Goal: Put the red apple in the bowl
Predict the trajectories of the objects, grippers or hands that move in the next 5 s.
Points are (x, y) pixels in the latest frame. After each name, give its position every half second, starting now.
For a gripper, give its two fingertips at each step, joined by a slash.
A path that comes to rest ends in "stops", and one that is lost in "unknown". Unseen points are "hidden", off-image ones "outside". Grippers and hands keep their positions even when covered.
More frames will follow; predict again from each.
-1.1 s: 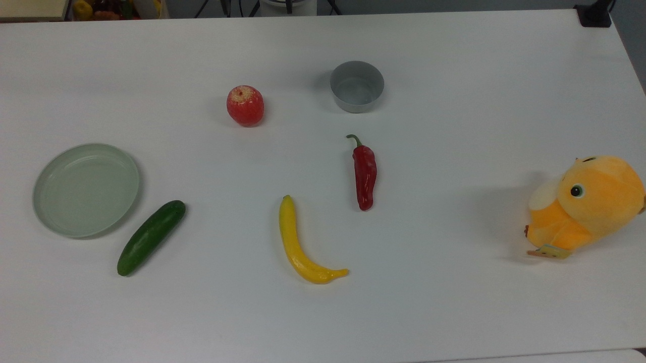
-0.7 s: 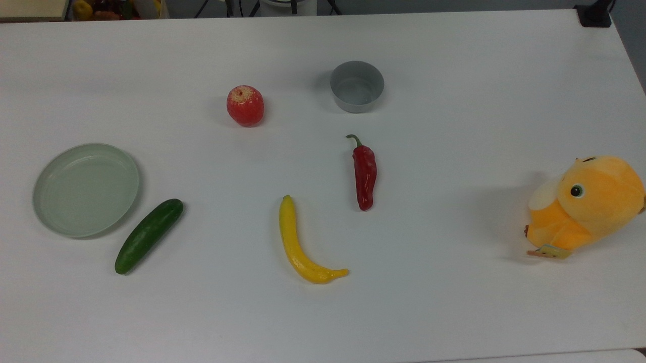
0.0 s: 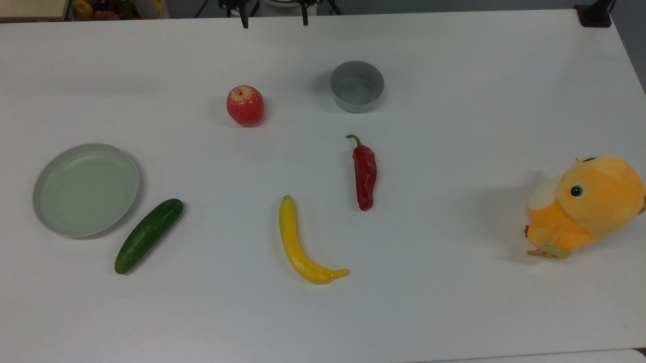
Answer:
red apple: (245, 106) (245, 106) (245, 106) (245, 106) (244, 106) (240, 103) (242, 81) (265, 45) (306, 33) (334, 50) (350, 75)
gripper: (248, 26)/(302, 24) (231, 47)/(280, 47) (219, 83)/(263, 84) (222, 97)/(264, 98) (221, 101)/(263, 101) (223, 103)/(256, 103) (216, 79)/(251, 81) (247, 36)/(284, 34) (290, 29)/(324, 26) (321, 50)/(354, 48) (336, 75)/(367, 74)

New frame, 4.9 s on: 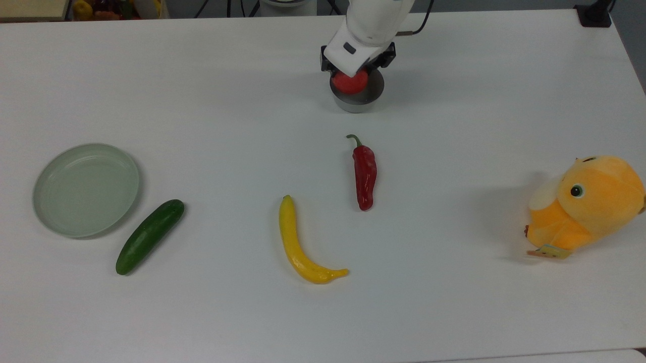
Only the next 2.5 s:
gripper: (334, 73)/(365, 71) (336, 76)/(367, 74) (332, 75)/(372, 73) (318, 48)/(363, 50) (263, 1)/(315, 10) (232, 21)/(286, 23)

